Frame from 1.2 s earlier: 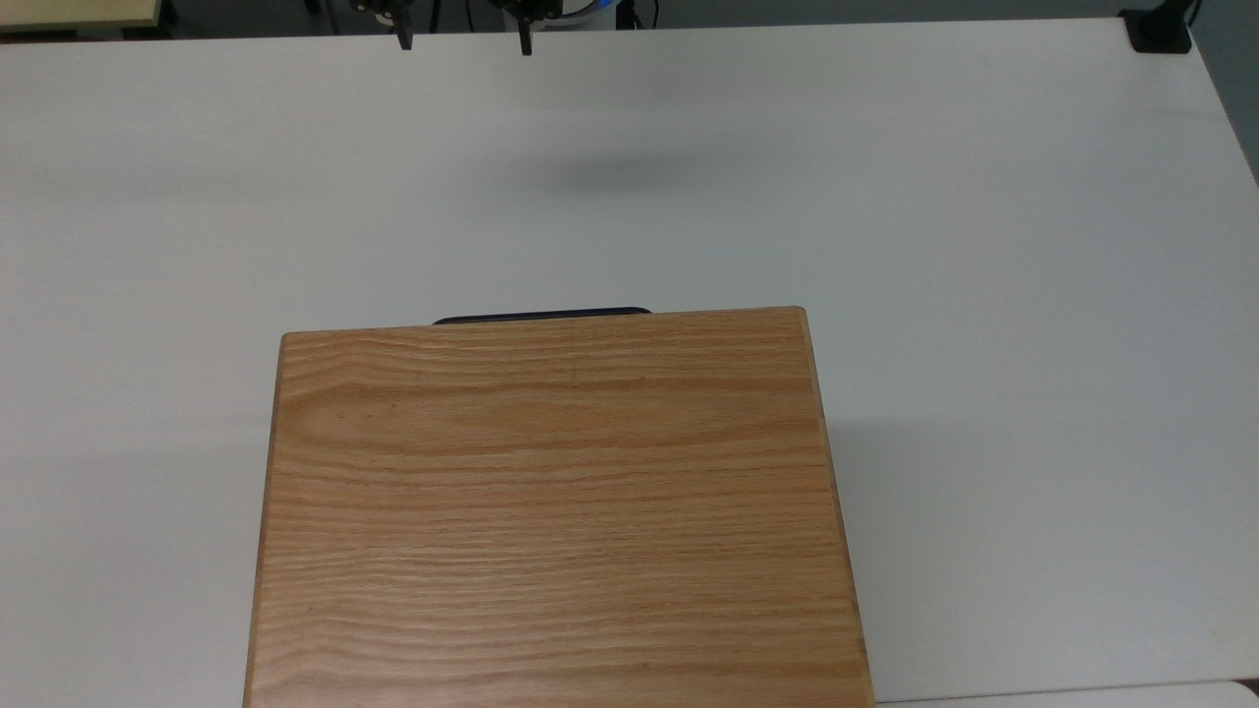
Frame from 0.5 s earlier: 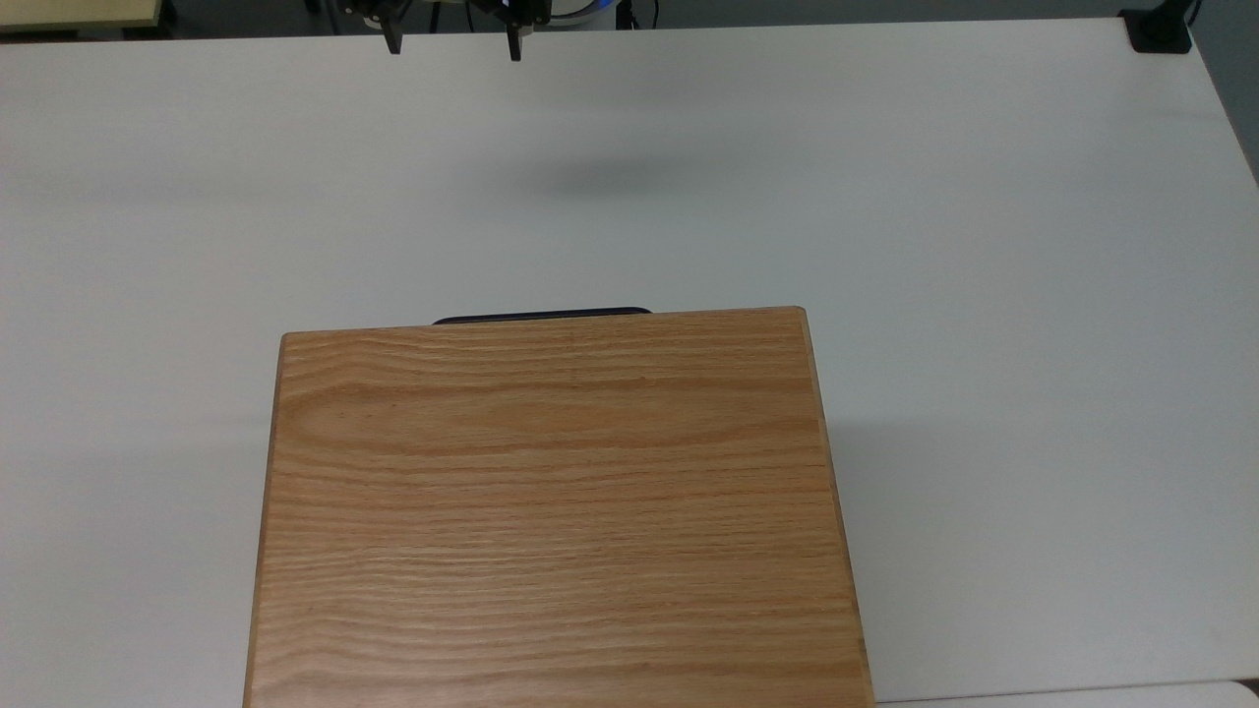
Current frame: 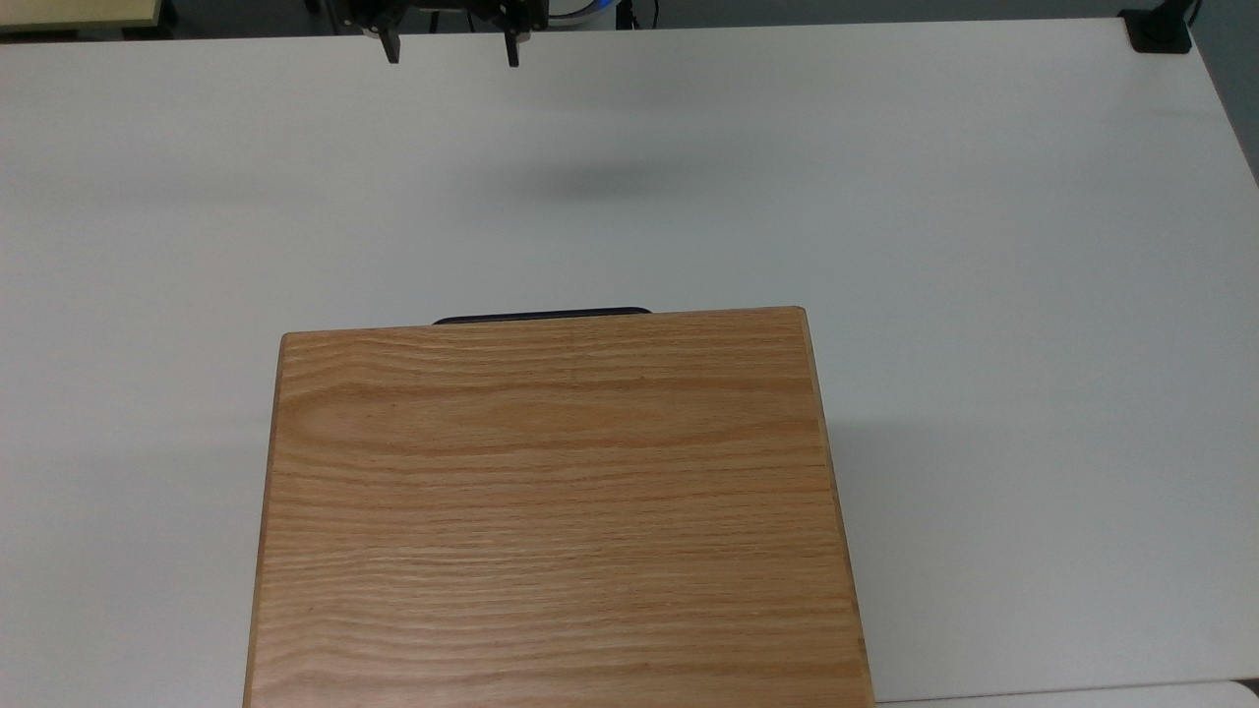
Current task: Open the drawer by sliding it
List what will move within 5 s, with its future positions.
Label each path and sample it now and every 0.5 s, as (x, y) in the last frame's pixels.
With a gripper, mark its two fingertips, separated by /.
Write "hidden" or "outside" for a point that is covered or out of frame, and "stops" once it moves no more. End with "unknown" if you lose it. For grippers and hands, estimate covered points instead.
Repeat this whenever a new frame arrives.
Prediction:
wooden drawer with black handle: (553, 494) (553, 494) (553, 494) (553, 494) (553, 494) (553, 494) (553, 485) (551, 436) (547, 334) (544, 242) (542, 211)
gripper: (401, 47)/(509, 50) (415, 59)/(513, 91) (448, 118)/(495, 176) (507, 182)/(526, 235) (529, 304)/(541, 343) (535, 317)/(541, 339) (539, 325)/(545, 343) (536, 272)/(539, 281) (536, 176)/(540, 184) (534, 85)/(538, 94) (534, 37)/(552, 60)

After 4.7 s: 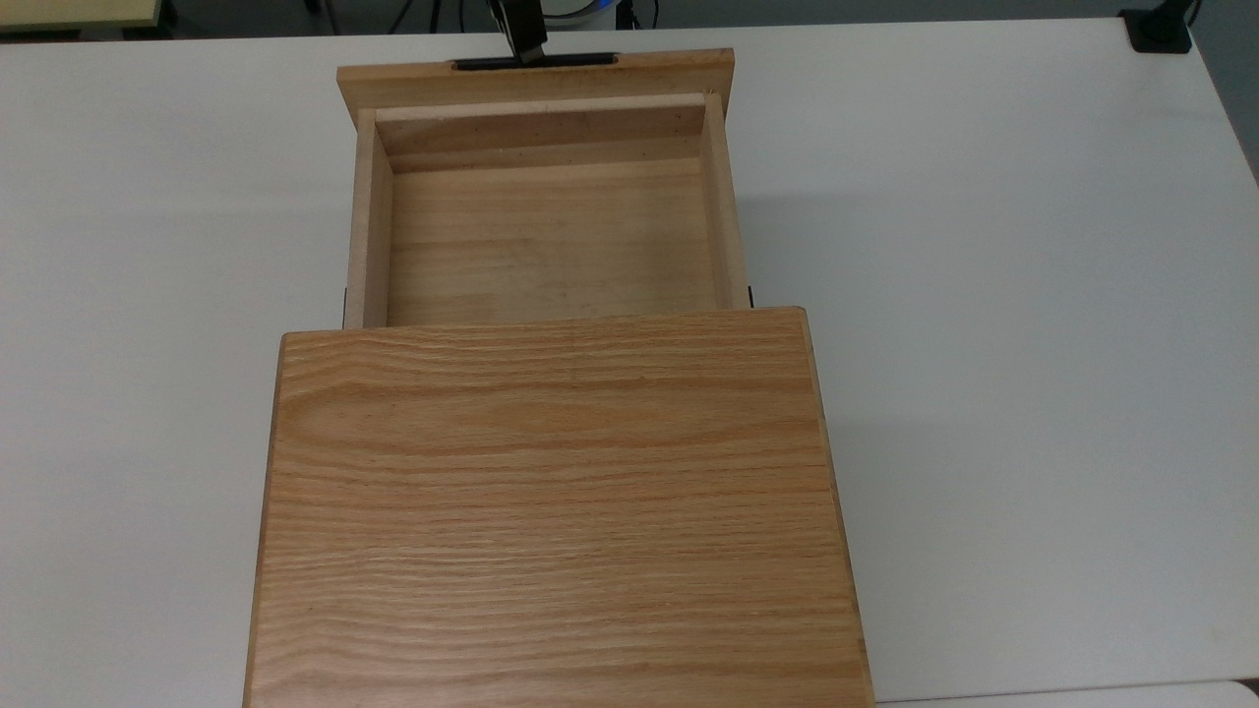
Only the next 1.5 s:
gripper: (534, 64)/(540, 74) (537, 13)/(574, 46) outside outside

